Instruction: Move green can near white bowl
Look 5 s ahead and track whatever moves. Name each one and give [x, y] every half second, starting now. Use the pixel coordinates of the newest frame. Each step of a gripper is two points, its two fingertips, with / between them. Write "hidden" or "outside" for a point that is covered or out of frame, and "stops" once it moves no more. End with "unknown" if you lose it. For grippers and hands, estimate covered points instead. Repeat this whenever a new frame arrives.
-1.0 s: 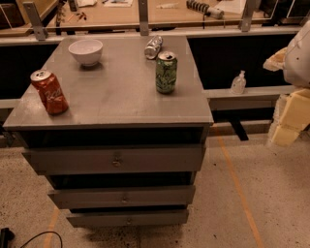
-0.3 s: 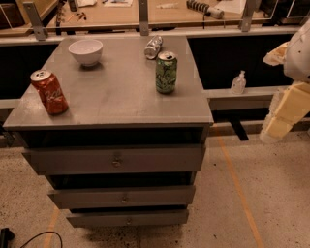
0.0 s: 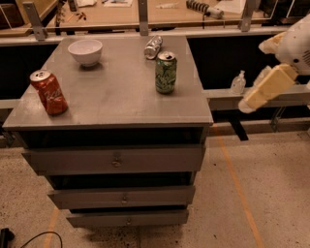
green can: [166, 73] [166, 73] [166, 73] [166, 73] [166, 73] [165, 72] [163, 68] [148, 60] [133, 46] [121, 45] [113, 46]
robot gripper: [244, 108]/[246, 97] [210, 84]/[213, 74] [176, 73]/[181, 64] [173, 73]/[177, 64] [166, 74]/[170, 64] [159, 73]/[163, 63] [156, 70]/[159, 61] [141, 62]/[145, 53] [125, 49]/[131, 41] [114, 46]/[120, 39] [107, 47]/[111, 40]

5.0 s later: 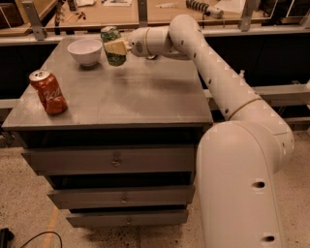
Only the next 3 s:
green can: [113, 46] [112, 48] [109, 51] [106, 53] [100, 57] stops
robot gripper: [107, 47]/[111, 40] [105, 50]/[110, 42] [102, 53]/[108, 46] [98, 55]/[104, 47] [93, 58]/[98, 50] [91, 60]/[98, 48] [95, 63]/[102, 45]

